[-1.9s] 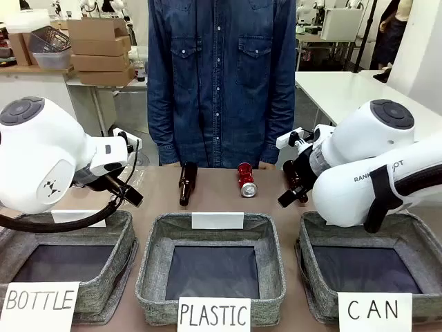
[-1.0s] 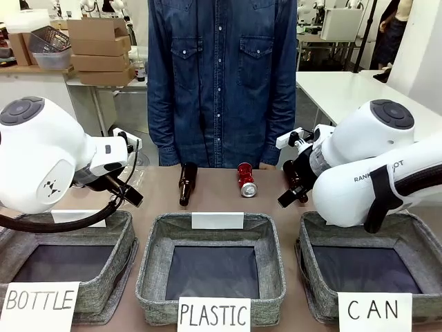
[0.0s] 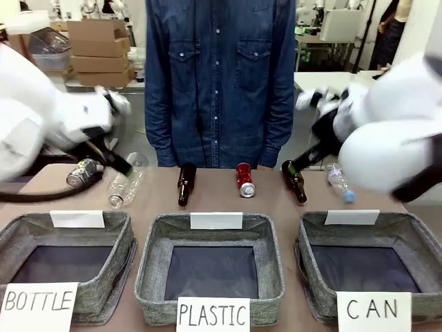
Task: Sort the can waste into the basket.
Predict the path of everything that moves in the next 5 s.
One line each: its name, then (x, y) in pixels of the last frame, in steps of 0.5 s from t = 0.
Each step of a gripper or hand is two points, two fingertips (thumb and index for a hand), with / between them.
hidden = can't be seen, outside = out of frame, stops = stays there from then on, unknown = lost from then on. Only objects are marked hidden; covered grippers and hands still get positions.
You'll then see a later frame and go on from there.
small plastic bottle with blue cap: (340, 181) (340, 181) (340, 181) (340, 181) (340, 181) (332, 175) (324, 168) (280, 143) (226, 64) (220, 101) (223, 165)
hand on the right: (258, 174)/(262, 182) (258, 175)/(263, 183) (260, 175)/(264, 183) (258, 171)/(264, 177) (257, 167)/(264, 172) (274, 164)/(289, 169) (291, 161)/(315, 166) (271, 138)/(294, 146) (237, 64)/(213, 72) (230, 85)/(210, 100) (227, 103)/(216, 115)
robot's left gripper: (132, 177)/(108, 161) (114, 146)/(87, 127) (78, 160)/(70, 156) outside/(9, 138) (24, 92)/(39, 125) outside/(15, 119) outside/(19, 119) stops
robot's right gripper: (318, 157)/(293, 171) (352, 137)/(324, 150) (362, 168)/(347, 164) (416, 159)/(422, 123) (415, 156)/(418, 119) (415, 159)/(418, 121) (378, 143)/(361, 119) (431, 157)/(419, 131) (436, 165)/(426, 140) (433, 163)/(420, 140) (424, 158)/(412, 134)

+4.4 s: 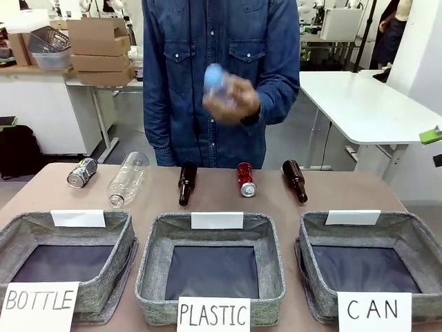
small plastic bottle with blue cap: (220, 89) (223, 153) (226, 217) (228, 268) stops
brown glass bottle: (187, 182) (187, 182) (187, 182) (187, 182) (187, 182) (187, 182) (187, 182) (187, 182) (189, 171) (199, 117) (208, 63)
hand on the left: outside outside outside (167, 175)/(163, 182) (159, 172)/(153, 181) (161, 173)/(156, 181) (165, 173)/(160, 181) (184, 175)/(174, 183) (200, 167)/(187, 174) (200, 112)/(199, 119) (199, 57)/(210, 64)
hand on the right: (231, 82)/(209, 98) (228, 100)/(215, 112) (225, 118)/(221, 126) (226, 138)/(229, 144) (242, 169)/(248, 176) (245, 170)/(251, 178) (251, 173)/(257, 180) outside outside outside (257, 174)/(262, 182)
robot's right gripper: (434, 163)/(422, 140) (419, 158)/(407, 135) (434, 159)/(423, 134) (424, 155)/(411, 133) (327, 139)/(303, 129) (289, 162)/(262, 155) (284, 164)/(258, 157) (264, 169)/(239, 165) (255, 179)/(230, 178) (267, 174)/(241, 171) (294, 173)/(271, 160)

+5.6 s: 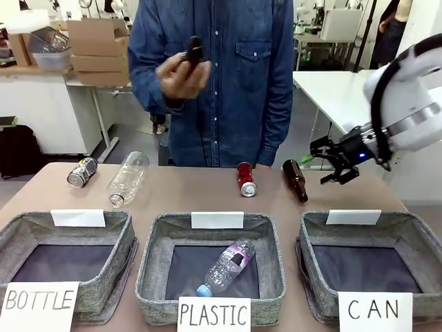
brown glass bottle: (191, 62) (105, 195) (67, 257) (55, 262) (44, 265) stops
crushed red can: (247, 180) (247, 180) (247, 180) (247, 180) (247, 180) (248, 178) (257, 169) (266, 160) (323, 169) (376, 198) (387, 214)
brown glass bottle: (295, 180) (295, 180) (295, 180) (295, 180) (295, 180) (295, 180) (295, 180) (295, 180) (295, 180) (295, 180) (274, 178)
hand on the left: (184, 55)/(189, 64) (113, 179)/(108, 193) (84, 237)/(81, 255) (99, 200)/(92, 216) (172, 146)/(170, 155) (164, 174)/(158, 182) (167, 174)/(161, 182) (170, 174)/(164, 182) (176, 174)/(171, 182) stops
hand on the right: (256, 173)/(261, 181) (256, 169)/(262, 175) (255, 167)/(261, 171) (251, 167)/(258, 170) outside outside outside (249, 172)/(254, 179) (250, 163)/(252, 169) (277, 163)/(289, 169) (266, 167)/(282, 177)
robot's right gripper: (319, 183)/(302, 163) (324, 187)/(308, 165) (300, 175)/(280, 158) (268, 174)/(243, 169) (256, 181)/(231, 179) (248, 186)/(237, 186) (248, 185)/(240, 185) (255, 176)/(255, 176) (309, 179)/(309, 179) (372, 217)/(372, 217) (386, 230)/(372, 233)

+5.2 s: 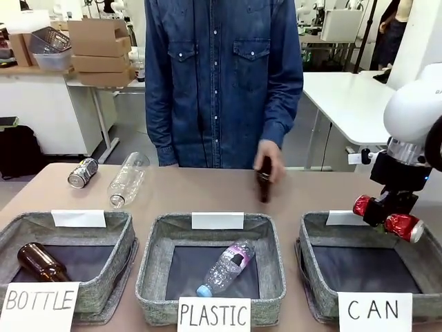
crushed red can: (388, 219) (382, 243) (375, 268) (374, 273) stops
brown glass bottle: (264, 178) (246, 124) (227, 70) (222, 57) (212, 48) (153, 55) (95, 172) (79, 250) (78, 256) (75, 256) (75, 256)
hand on the left: (178, 173)/(173, 181) (183, 168)/(178, 175) (188, 163)/(183, 169) (199, 104)/(204, 116) (208, 44)/(222, 59) (166, 51)/(164, 73) (111, 161)/(88, 186) (96, 240)/(71, 260) (127, 216)/(111, 231) (173, 165)/(167, 172) (167, 171)/(162, 178)
hand on the right: (256, 168)/(273, 181) (246, 117)/(244, 128) (236, 65)/(214, 75) (234, 53)/(210, 69) (232, 70)/(215, 88) (248, 146)/(249, 152) (259, 167)/(264, 172) (257, 165)/(261, 169) (253, 167)/(258, 172) (249, 171)/(254, 178) (245, 167)/(250, 174)
robot's left gripper: outside/(18, 119) outside/(18, 119) outside/(18, 119) outside/(18, 119) outside/(18, 119) outside/(18, 119) outside/(18, 119) outside outside outside (30, 168)/(17, 175)
robot's right gripper: (389, 230)/(372, 234) (393, 229)/(371, 234) (392, 227)/(366, 231) (392, 200)/(383, 178) (377, 187)/(381, 155) (387, 190)/(388, 160) stops

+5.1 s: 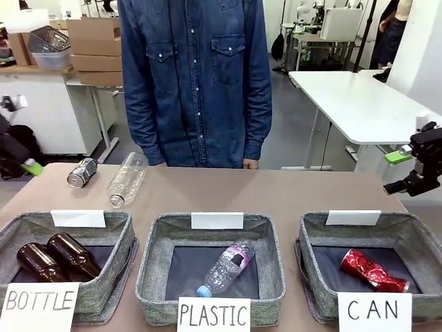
small plastic bottle with blue cap: (228, 268) (228, 268) (228, 268) (228, 268) (228, 268) (228, 268) (228, 268) (229, 268) (230, 268) (247, 264) (240, 268)
large clear plastic bottle: (128, 180) (128, 180) (129, 179) (133, 175) (141, 160) (169, 101) (196, 41) (202, 144) (208, 246) (199, 266) (198, 264)
hand on the left: (166, 172)/(161, 180) (176, 165)/(173, 172) (180, 160)/(177, 166) (164, 164)/(148, 170) (154, 155)/(131, 163) (164, 97)/(160, 109) (175, 38)/(189, 55) (193, 136)/(193, 152) (211, 233)/(197, 250) (207, 221)/(197, 236) (204, 169)/(193, 175)
hand on the right: (244, 167)/(249, 173) (245, 169)/(251, 176) (247, 172)/(252, 179) (249, 173)/(255, 180) (251, 174)/(256, 181) (251, 173)/(257, 181) (252, 173)/(258, 181) (256, 172)/(261, 179) (260, 171)/(264, 178) (260, 172)/(264, 179) (259, 174)/(263, 182)
robot's left gripper: (42, 173)/(27, 174) (53, 174)/(34, 174) (83, 171)/(65, 169) (49, 151)/(38, 157) outside outside (42, 154)/(35, 163) (86, 176)/(70, 175) (82, 174)/(64, 171) (93, 175)/(75, 171) (95, 179)/(90, 178)

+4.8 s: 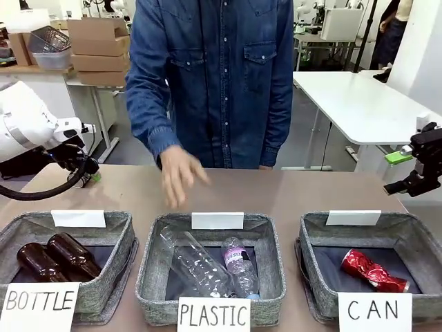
black and silver patterned can: (83, 173) (86, 174) (70, 161) (54, 149) (23, 154) (18, 194) (25, 187) (204, 200) (351, 238) (373, 244) (374, 241)
hand on the left: (209, 182)/(190, 187) (196, 149)/(197, 156) outside outside (171, 176)/(166, 184) (182, 175)/(176, 183) outside outside outside outside outside
hand on the right: (259, 174)/(263, 182) outside outside outside (249, 175)/(254, 183) outside outside outside outside outside outside
robot's left gripper: (98, 180)/(83, 176) (94, 178)/(87, 176) (94, 178)/(87, 176) (86, 168)/(79, 166) (30, 164)/(33, 161) (26, 204)/(34, 199) (34, 195)/(40, 189) (216, 226)/(219, 209) (352, 253)/(352, 235) (375, 260)/(372, 244) (378, 258)/(372, 231)
robot's right gripper: (387, 191)/(388, 161) (387, 191)/(388, 161) (387, 191)/(388, 161) (387, 191)/(388, 161) (387, 191)/(388, 161) (387, 191)/(387, 161) (392, 190)/(392, 161) outside outside outside outside

